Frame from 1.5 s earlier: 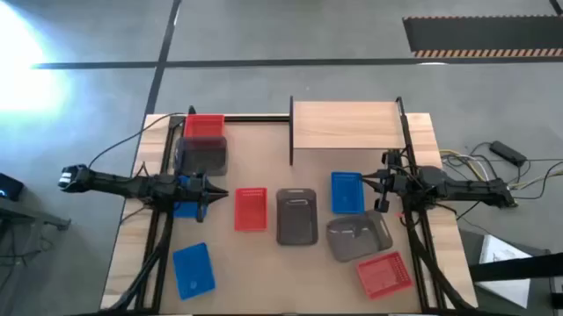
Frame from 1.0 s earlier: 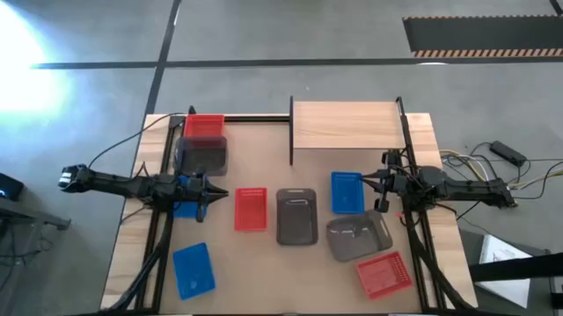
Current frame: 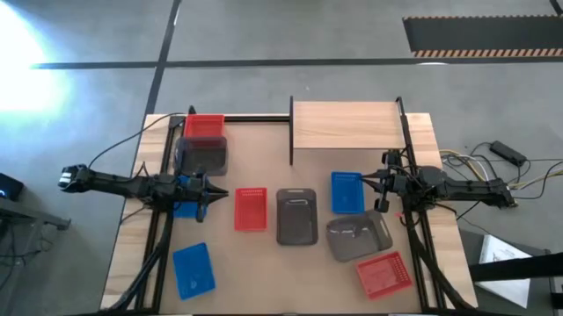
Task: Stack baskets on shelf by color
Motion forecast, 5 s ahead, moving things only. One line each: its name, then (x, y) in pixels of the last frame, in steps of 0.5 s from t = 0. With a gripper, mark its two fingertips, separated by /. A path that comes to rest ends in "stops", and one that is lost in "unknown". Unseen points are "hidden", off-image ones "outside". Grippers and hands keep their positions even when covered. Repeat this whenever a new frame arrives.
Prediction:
blue plastic basket: (347, 192) (347, 192) (347, 192) (347, 192) (347, 192) (347, 192) (347, 191) (346, 188) (343, 182) (335, 163) (323, 135)
robot's right gripper: (356, 179)/(356, 179) (356, 179)/(356, 179) (356, 179)/(356, 179) (363, 171)/(363, 171) (346, 184)/(346, 184) (336, 198)/(338, 192) (334, 210)/(336, 201) (336, 211)/(338, 202) (345, 205)/(345, 197) (340, 203)/(340, 203) (315, 166)/(315, 166)

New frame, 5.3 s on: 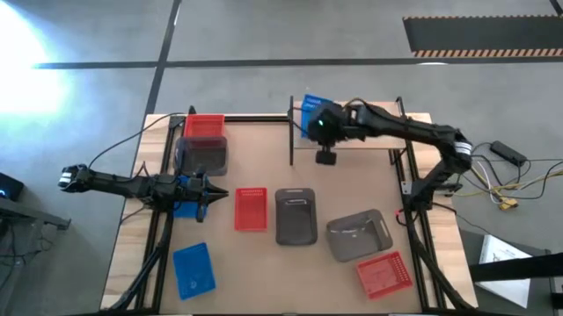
gray plastic basket: (359, 235) (359, 235) (359, 235) (359, 235) (359, 235) (359, 235) (359, 235) (354, 231) (351, 217) (363, 179) (369, 129)
robot's right gripper: (315, 137)/(315, 136) (306, 135)/(306, 135) (304, 136)/(304, 131) (306, 148)/(306, 141) (324, 211)/(324, 204) (335, 240)/(340, 230) (326, 246)/(334, 237) (329, 249)/(333, 244) (347, 257)/(347, 257) (349, 215)/(349, 215) (367, 155)/(367, 155)

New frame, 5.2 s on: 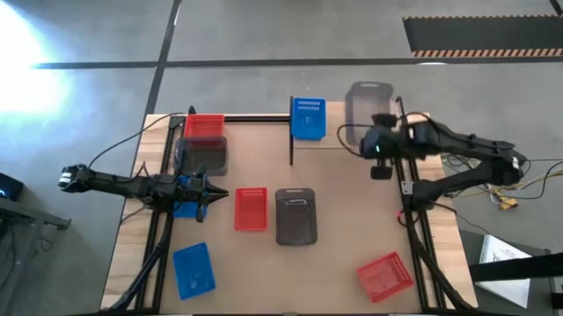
gray plastic basket: (369, 114) (380, 117) (384, 117) stops
red plastic basket: (384, 276) (384, 276) (384, 276) (384, 276) (384, 276) (384, 276) (384, 276) (379, 273) (363, 255) (344, 174) (349, 120)
robot's right gripper: (368, 145)/(368, 145) (379, 139)/(379, 139) (386, 140)/(386, 139) (393, 139)/(394, 132) (385, 145)/(389, 139) (356, 227)/(357, 224) (363, 285)/(364, 284) (361, 296)/(368, 289) (357, 281)/(357, 280) (345, 197)/(345, 197) (350, 132)/(350, 132)

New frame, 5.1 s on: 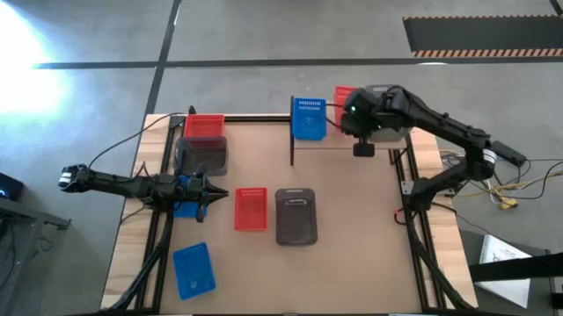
dark gray plastic basket: (296, 217) (296, 217) (296, 217) (296, 217) (296, 217) (296, 217) (296, 217) (317, 218) (349, 212) (348, 211) (334, 215)
robot's right gripper: (350, 129)/(350, 129) (346, 131)/(346, 131) (349, 132)/(349, 126) (339, 158)/(340, 153) (309, 229)/(309, 226) (299, 215)/(300, 209) (286, 250)/(285, 239) (338, 242)/(338, 241) (348, 223)/(355, 213) (329, 203)/(337, 196) (312, 210)/(317, 203)

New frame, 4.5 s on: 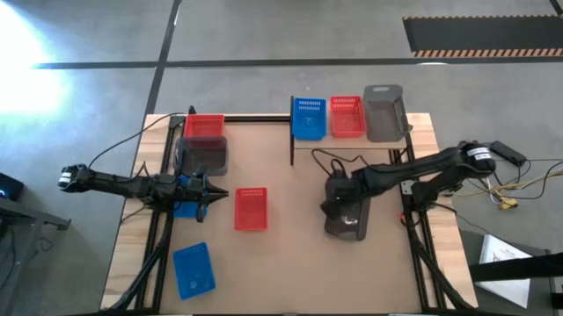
dark gray plastic basket: (348, 211) (334, 215) (320, 219) (312, 221) (314, 218) (317, 212) (318, 212) (318, 212) (315, 213) (310, 215) (310, 212)
robot's right gripper: (329, 203)/(337, 196) (312, 210)/(317, 203) (314, 247)/(313, 236) (326, 267)/(326, 257) (302, 269)/(303, 267) (363, 227)/(363, 227) (319, 226)/(322, 222) (287, 223)/(293, 216) (279, 224)/(281, 219) (321, 242)/(321, 242) (304, 265)/(304, 259)

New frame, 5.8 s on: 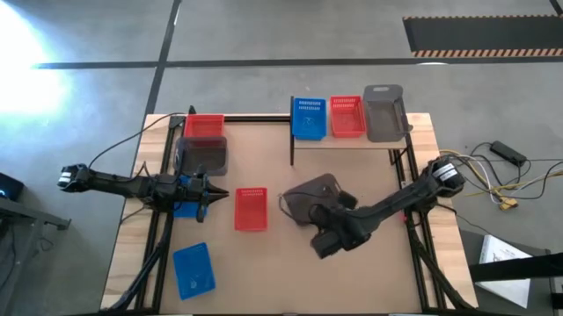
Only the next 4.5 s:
dark gray plastic basket: (313, 199) (318, 199) (323, 199) (330, 199) (349, 199) (368, 199) (376, 198) (370, 193) (356, 178) (342, 163)
robot's right gripper: (322, 216)/(323, 215) (286, 217)/(292, 208) (289, 216)/(291, 212) (339, 231)/(339, 231) (366, 242)/(366, 242) (377, 231)/(377, 231) (370, 231)/(371, 224) (368, 227)/(368, 227) (361, 228)/(361, 228) (348, 196)/(348, 195)

